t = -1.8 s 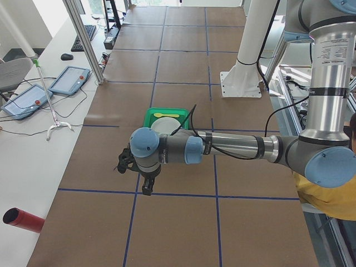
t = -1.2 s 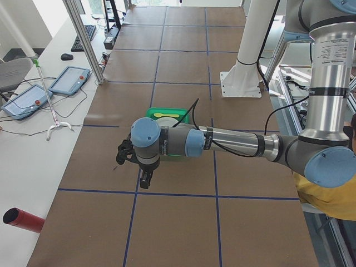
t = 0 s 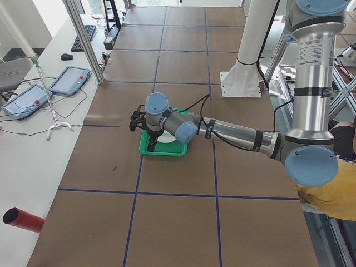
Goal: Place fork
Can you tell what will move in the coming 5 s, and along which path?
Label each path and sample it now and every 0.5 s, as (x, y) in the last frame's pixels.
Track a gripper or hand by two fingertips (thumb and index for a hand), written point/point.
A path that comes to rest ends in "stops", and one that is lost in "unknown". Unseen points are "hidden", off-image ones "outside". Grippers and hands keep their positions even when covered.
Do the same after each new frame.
pale plastic fork: hidden hidden (166, 134) (166, 134) (166, 134) (166, 134) (166, 134) (165, 136) (164, 139) (162, 141) (161, 144)
robot's left gripper: (152, 149)/(157, 133) (158, 134)/(162, 121) (160, 133)/(164, 122) (162, 136)/(166, 124) (161, 137)/(165, 126) (162, 137)/(164, 130) (162, 137)/(164, 131) (163, 135)/(163, 133) (161, 131)/(161, 129) (159, 142)/(160, 140) (158, 149)/(159, 147)

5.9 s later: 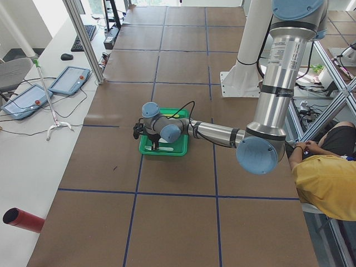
hand on the right: (306, 146)/(306, 142) (305, 146)/(305, 142) (306, 146)/(306, 142) (308, 147)/(308, 142) (309, 147)/(309, 142) outside outside outside outside (326, 129)/(327, 124) outside
robot's left gripper: (156, 150)/(157, 148) (156, 150)/(157, 148) (156, 148)/(157, 143) (156, 144)/(157, 137) (146, 165)/(152, 150) (138, 183)/(145, 165) (137, 188)/(144, 168) (141, 194)/(147, 174) (142, 194)/(147, 174) (143, 197)/(148, 176) (144, 196)/(149, 176)

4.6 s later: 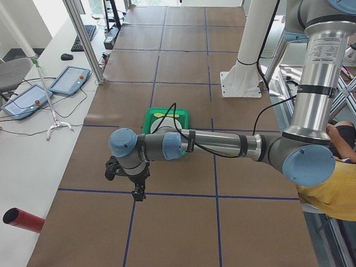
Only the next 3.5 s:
robot's left gripper: (143, 197)/(148, 177) (146, 196)/(150, 176) (148, 197)/(151, 176) (149, 200)/(153, 178) (150, 203)/(153, 182) (150, 204)/(152, 182) (147, 203)/(150, 182) (146, 203)/(149, 181)

